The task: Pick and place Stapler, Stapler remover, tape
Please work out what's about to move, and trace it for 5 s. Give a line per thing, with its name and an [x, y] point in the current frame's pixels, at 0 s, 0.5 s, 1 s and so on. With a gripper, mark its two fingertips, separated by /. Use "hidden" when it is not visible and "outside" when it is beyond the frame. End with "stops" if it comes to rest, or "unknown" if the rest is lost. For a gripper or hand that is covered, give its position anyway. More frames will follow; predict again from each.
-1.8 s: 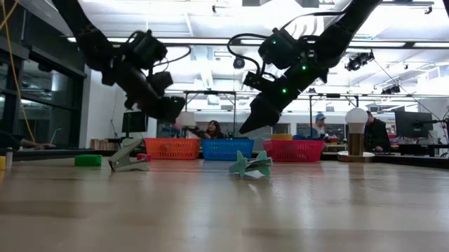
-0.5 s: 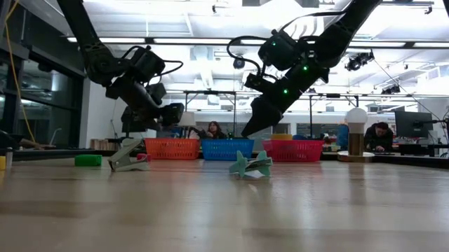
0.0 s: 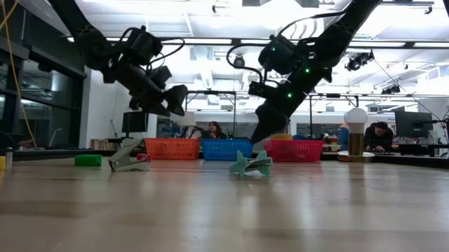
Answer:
robot's left gripper: [169, 115]/[182, 115] [172, 110]/[185, 111] [178, 110]/[190, 111] [177, 95]/[187, 98] [181, 94]/[189, 97] stops
robot's right gripper: [251, 142]/[253, 141] [253, 145]/[255, 144] [249, 145]/[253, 145] [230, 127]/[238, 128] [247, 126]/[260, 127] [288, 163]/[299, 161] [272, 194]/[287, 187] [252, 184]/[275, 178] [236, 177]/[261, 174] [228, 171]/[256, 174] [243, 182]/[260, 179]

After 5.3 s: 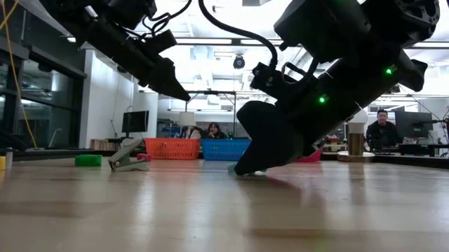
teal staple remover: [248, 166] [244, 162] [239, 159] [235, 157] [231, 157] [227, 157] [223, 153] [219, 135] [216, 121] [212, 111] [210, 108]
robot's left gripper: [182, 96]/[188, 99] [182, 96]/[188, 99] [183, 98]/[189, 102] [184, 110]/[190, 115] [184, 113]/[190, 116] [185, 112]/[191, 116] [187, 112]/[192, 116] [189, 113]/[193, 115] [194, 117]/[193, 119] [201, 111]/[198, 113] [203, 109]/[200, 112]
robot's right gripper: [247, 184]/[256, 179] [246, 183]/[250, 177] [240, 168]/[242, 163] [237, 168]/[239, 163] [231, 168]/[232, 164] [226, 164]/[227, 160] [222, 162]/[223, 159] [218, 135]/[219, 133] [210, 124]/[211, 122] [207, 118]/[209, 116] [203, 113]/[205, 111]

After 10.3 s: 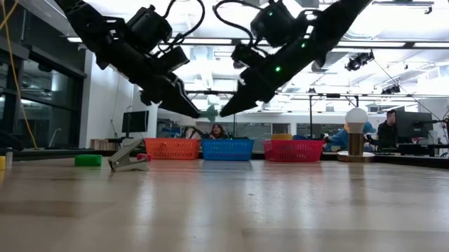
teal staple remover: [208, 113] [193, 119] [179, 125] [171, 130] [173, 133] hidden hidden hidden hidden hidden hidden
robot's left gripper: [199, 114]/[198, 115] [179, 114]/[181, 116] [164, 127]/[167, 127] [171, 135]/[175, 135] [168, 138]/[176, 137] [163, 129]/[171, 128] [157, 121]/[165, 122] [141, 124]/[149, 124] [119, 127]/[127, 123] [87, 137]/[92, 131] [72, 174]/[87, 175]
robot's right gripper: [219, 116]/[221, 114] [242, 121]/[246, 119] [242, 121]/[246, 119] [242, 121]/[246, 119] [243, 122]/[246, 120] [255, 130]/[258, 126] [266, 140]/[268, 135] [283, 118]/[285, 117] [292, 114]/[292, 115] [290, 111]/[290, 112] [290, 111]/[289, 111]

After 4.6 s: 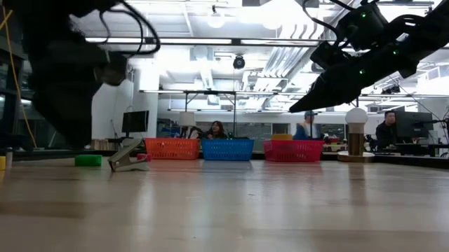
grey stapler: [128, 157] [128, 157] [128, 157] [128, 157] [128, 157] [127, 157] [137, 148] [162, 134] [168, 130] [174, 125] hidden
robot's left gripper: [80, 145]/[87, 140] [76, 173]/[94, 173] [102, 165]/[119, 165] [109, 166]/[125, 167] [113, 167]/[123, 167] [118, 167]/[121, 167] [130, 157]/[133, 157] [156, 141]/[159, 141] [175, 124]/[177, 124] [175, 122]/[176, 122] [170, 138]/[171, 138]
robot's right gripper: [290, 111]/[289, 111] [290, 111]/[289, 111] [289, 110]/[289, 111] [289, 110]/[289, 111] [289, 111]/[289, 111] [289, 111]/[290, 111] [289, 111]/[290, 111] [290, 112]/[290, 112] [290, 112]/[290, 112] [290, 113]/[290, 112] [285, 105]/[286, 101]

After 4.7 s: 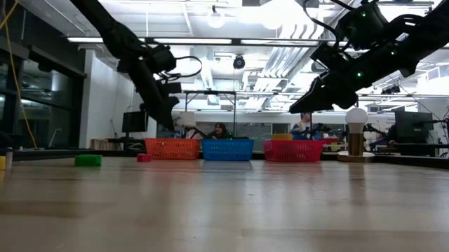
small yellow stapler: [2, 163] [2, 163] [2, 163] [2, 163] [2, 163] [2, 163] [2, 163] [2, 163] [3, 163] [4, 162] [22, 158]
robot's left gripper: [170, 130]/[172, 131] [170, 143]/[171, 143] [171, 141]/[173, 142] [158, 129]/[162, 128] [114, 128]/[114, 125] [71, 129]/[57, 121] [31, 131]/[12, 125] outside outside outside outside
robot's right gripper: [290, 113]/[290, 110] [283, 99]/[284, 95] [283, 101]/[284, 98] [285, 104]/[286, 101] [286, 105]/[287, 102] [286, 104]/[287, 102] [288, 105]/[286, 103] [292, 113]/[290, 112] [293, 114]/[289, 112] [295, 117]/[291, 116] [295, 117]/[291, 116]

